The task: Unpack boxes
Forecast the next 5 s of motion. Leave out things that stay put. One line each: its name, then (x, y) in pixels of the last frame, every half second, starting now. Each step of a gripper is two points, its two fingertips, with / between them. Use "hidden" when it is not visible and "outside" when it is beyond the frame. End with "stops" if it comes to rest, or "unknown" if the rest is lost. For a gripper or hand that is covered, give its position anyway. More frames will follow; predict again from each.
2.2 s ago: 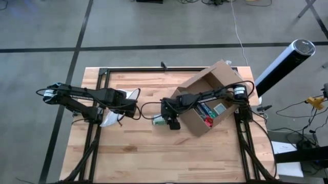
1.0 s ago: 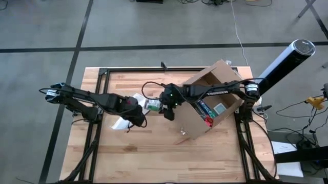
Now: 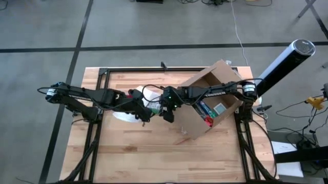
translucent zipper pouch: (135, 105) (135, 100) (136, 101) (136, 102) (142, 103) (146, 105) (156, 112) (152, 119) stops
small green-labelled bottle: (153, 107) hidden hidden hidden hidden hidden (161, 121) (154, 119) (152, 117) stops
robot's left gripper: (146, 109)/(146, 109) (149, 111)/(149, 111) (147, 113)/(147, 113) (152, 113)/(152, 113) (159, 112)/(159, 112) (159, 111)/(159, 111) (159, 111)/(159, 111) (150, 116)/(150, 116) stops
robot's right gripper: (159, 115)/(160, 110) (152, 108)/(153, 102) (152, 108)/(153, 103) (149, 106)/(150, 101) (149, 106)/(150, 101) (148, 109)/(149, 101) (153, 106)/(153, 98) (165, 100)/(166, 92) (182, 101)/(182, 95) (189, 100)/(191, 94) (203, 106)/(205, 102)

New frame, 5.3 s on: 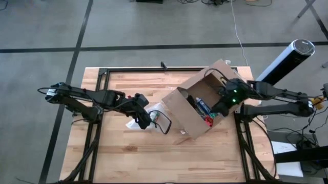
cardboard box: (207, 99) (205, 98) (203, 96) (199, 93) stops
blue and green toothpaste tube: (206, 108) (205, 107) (203, 105) (199, 102) (197, 101) (197, 101) (197, 101) (197, 101) (196, 99) (191, 95) (186, 108)
robot's right gripper: (211, 112)/(212, 109) (219, 123)/(220, 119) (213, 118)/(215, 115) (203, 112)/(205, 108) (199, 106)/(201, 101) (196, 92)/(199, 89) (196, 99)/(198, 95) (195, 104)/(198, 101) (195, 104)/(196, 103) (191, 97)/(191, 97) (183, 110)/(183, 110)

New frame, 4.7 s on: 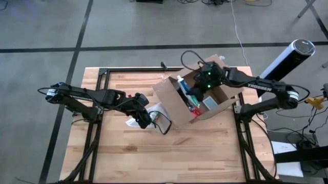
translucent zipper pouch: (151, 118) (150, 119) (149, 119) (147, 120) (144, 116) (145, 116) (145, 110) (145, 104) (145, 100) stops
blue and green toothpaste tube: (189, 92) (183, 117) (173, 133) (166, 123) (159, 116) (157, 114) (154, 109) (152, 104) (149, 100) (149, 98) (151, 100)
robot's left gripper: (149, 116)/(149, 116) (148, 116)/(148, 116) (148, 116)/(148, 116) (149, 118)/(149, 118) (153, 118)/(153, 118) (152, 120)/(152, 120) (152, 122)/(152, 122) stops
robot's right gripper: (186, 94)/(186, 94) (185, 127)/(185, 127) (173, 136)/(173, 136) (165, 125)/(165, 125) (154, 117)/(154, 117) (154, 115)/(154, 115) (151, 104)/(151, 104) (148, 100)/(148, 100) (146, 96)/(146, 96) (145, 94)/(145, 94) (148, 94)/(148, 94)

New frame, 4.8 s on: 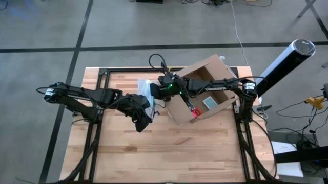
translucent zipper pouch: (147, 99) (147, 102) (157, 146) (161, 164) (161, 164) (161, 164) (161, 164) (161, 162) (160, 158) (160, 155) (160, 150)
small green-labelled bottle: hidden hidden (160, 171) (161, 171) (161, 171) (161, 171) (161, 171) (161, 169) (160, 166) (159, 162) (158, 156)
blue and green toothpaste tube: (150, 98) (152, 103) (155, 141) (156, 157) (156, 157) (156, 157) (156, 157) (156, 155) (156, 152) (156, 148) (157, 143)
robot's left gripper: (151, 123)/(151, 123) (151, 124)/(151, 124) (151, 124)/(151, 124) (151, 124)/(151, 124) (149, 136)/(149, 136) (147, 141)/(146, 143) (148, 145)/(146, 151) (151, 150)/(150, 153) (152, 144)/(152, 144) (153, 136)/(153, 136) (147, 123)/(148, 126)
robot's right gripper: (148, 94)/(148, 94) (148, 99)/(149, 99) (148, 105)/(150, 104) (153, 105)/(153, 103) (168, 99)/(168, 96) (170, 100)/(170, 96) stops

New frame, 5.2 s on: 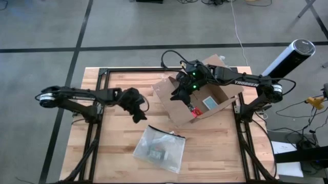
translucent zipper pouch: (160, 149) (160, 149) (160, 149) (160, 149) (160, 149) (159, 146) (158, 134) (155, 127) (151, 128) stops
small green-labelled bottle: (158, 154) (158, 154) (158, 154) (158, 154) (158, 154) (158, 152) (159, 139) (156, 132) stops
blue and green toothpaste tube: (158, 142) (158, 142) (158, 142) (158, 142) (158, 141) (157, 139) (157, 129) (153, 125) (148, 127) (146, 126) (146, 124)
robot's left gripper: (145, 116)/(147, 119) (150, 121)/(152, 122) (149, 122)/(152, 124) (149, 124)/(151, 125) (147, 128)/(151, 130) (149, 130)/(149, 130) (154, 121)/(154, 121) (148, 115)/(148, 115) (141, 120)/(141, 120) (140, 117)/(140, 117) (141, 115)/(141, 115)
robot's right gripper: (171, 99)/(172, 95) (171, 100)/(172, 96) (172, 103)/(173, 99) (173, 104)/(174, 100) (173, 104)/(174, 100) (173, 104)/(174, 100) (172, 104)/(173, 99) (169, 101)/(170, 97) (167, 98)/(168, 93) (177, 81)/(180, 77) (183, 87)/(187, 83)

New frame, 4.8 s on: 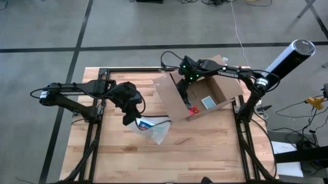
cardboard box: (198, 90) (198, 90) (198, 90) (200, 93) (203, 92) stops
robot's right gripper: (181, 85)/(185, 81) (193, 89)/(196, 85) (205, 110)/(207, 105) (208, 116)/(210, 111) (204, 114)/(206, 110) (202, 100)/(205, 96) (205, 100)/(211, 96) (207, 106)/(216, 100) (206, 107)/(215, 102) (204, 111)/(209, 108) (203, 106)/(206, 105)

